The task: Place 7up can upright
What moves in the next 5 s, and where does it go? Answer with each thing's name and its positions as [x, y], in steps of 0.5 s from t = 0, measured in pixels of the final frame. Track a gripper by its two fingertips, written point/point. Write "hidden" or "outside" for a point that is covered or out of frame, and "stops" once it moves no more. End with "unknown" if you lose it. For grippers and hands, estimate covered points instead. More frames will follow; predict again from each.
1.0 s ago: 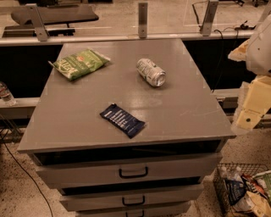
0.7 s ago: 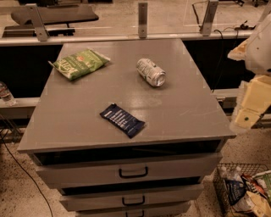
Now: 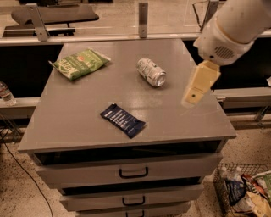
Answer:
silver and green 7up can: [151, 72] [151, 72] [151, 72] [151, 72] [151, 72] [151, 72] [151, 72] [151, 73] [153, 71] [155, 66] [156, 59]
robot gripper with yellow fingers: [186, 104]/[195, 44] [170, 96]/[183, 45] [155, 88]/[172, 45] [142, 82]/[164, 47] [135, 80]/[162, 51] [128, 77]/[160, 55] [127, 77]/[159, 59] [133, 75]/[155, 63] [136, 70]/[155, 61] [137, 64]/[153, 52] [138, 55]/[152, 44]

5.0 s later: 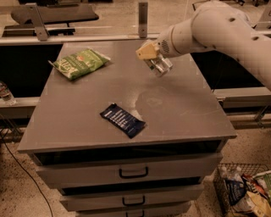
silver and green 7up can: [156, 59] [165, 55] [179, 56] [183, 63] [188, 69] [189, 73] [188, 76] [192, 78] [196, 79] [194, 79] [192, 79]
robot gripper with yellow fingers: [138, 55]/[152, 44] [150, 47]/[162, 38] [165, 49]/[176, 39] [170, 58]/[181, 46] [177, 64]/[188, 52] [178, 68]/[190, 56] [179, 72]/[191, 59] [181, 78]/[196, 61] [182, 84]/[201, 63] [189, 94]/[212, 64] [193, 96]/[217, 65]

